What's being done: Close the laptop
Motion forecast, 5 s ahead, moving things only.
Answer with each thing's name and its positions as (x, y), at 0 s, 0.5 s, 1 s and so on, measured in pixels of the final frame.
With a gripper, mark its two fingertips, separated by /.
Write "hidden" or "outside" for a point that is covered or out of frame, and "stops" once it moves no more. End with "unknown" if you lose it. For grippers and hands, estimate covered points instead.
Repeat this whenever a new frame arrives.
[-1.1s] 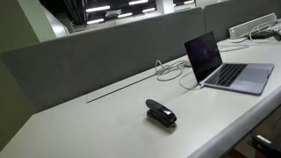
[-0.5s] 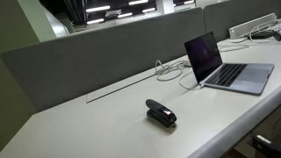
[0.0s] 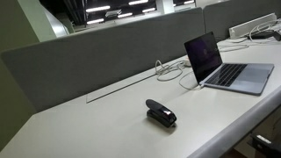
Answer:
gray laptop: (227, 66) (227, 66) (227, 66) (227, 66) (227, 66) (227, 66) (227, 66) (227, 66) (229, 66) (231, 66) (233, 66)
black robot gripper: outside outside outside (213, 15)/(225, 10) (210, 20)/(220, 15) (202, 27)/(209, 22) (197, 33)/(204, 28) (192, 38)/(198, 34) (197, 38)/(204, 34) (203, 37)/(210, 33) (212, 38)/(219, 34)

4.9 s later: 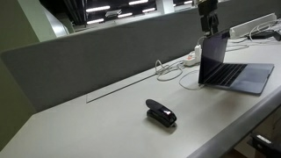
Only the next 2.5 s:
gray laptop: (233, 66) (235, 67) (237, 72) (238, 75) (238, 77) (238, 78)
black robot gripper: (209, 36)/(216, 33) (222, 44)/(228, 39) (232, 56)/(238, 49) (245, 69)/(249, 59) (252, 74)/(257, 64) (255, 75)/(260, 66)

